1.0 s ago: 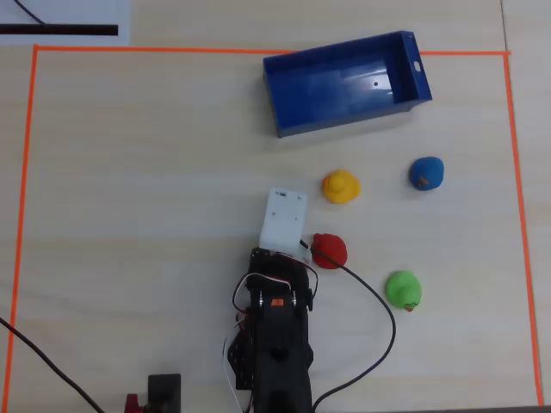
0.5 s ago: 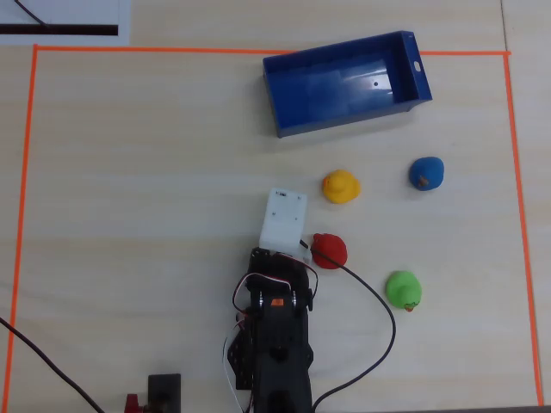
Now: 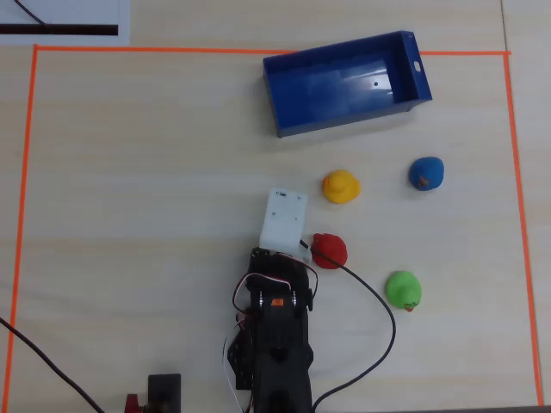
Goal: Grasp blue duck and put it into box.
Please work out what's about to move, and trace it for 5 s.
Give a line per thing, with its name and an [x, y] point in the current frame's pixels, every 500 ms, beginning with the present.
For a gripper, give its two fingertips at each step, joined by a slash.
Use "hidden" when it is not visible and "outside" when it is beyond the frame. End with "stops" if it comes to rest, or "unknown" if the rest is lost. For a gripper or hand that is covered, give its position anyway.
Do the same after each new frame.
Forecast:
blue rubber duck: [426, 174] [426, 174] [426, 174] [426, 174] [426, 174] [426, 174] [426, 174] [424, 169] [433, 170] [371, 119] [339, 87]
black robot gripper: [277, 234]/[284, 236] [276, 235]/[283, 237] [373, 191]/[393, 218] [449, 155]/[479, 202] [439, 150]/[470, 195] [428, 145]/[460, 187] [421, 144]/[453, 183] [405, 148]/[441, 182] [424, 163]/[440, 182] [361, 115]/[381, 128] [321, 86]/[346, 98]

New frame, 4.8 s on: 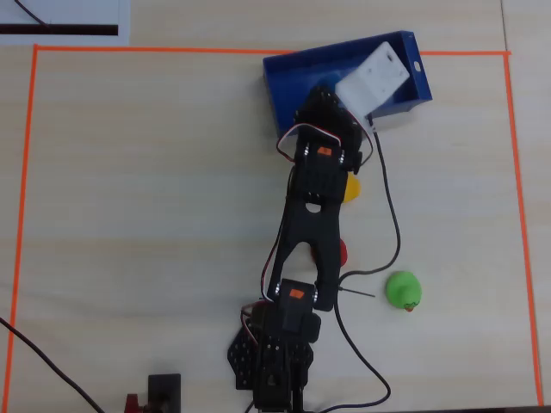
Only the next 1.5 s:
blue rubber duck: [333, 89] [348, 84] [359, 81] [357, 82]
black robot gripper: [324, 85]/[345, 96] [317, 87]/[347, 101] [309, 106]/[342, 121] [294, 194]/[309, 200]

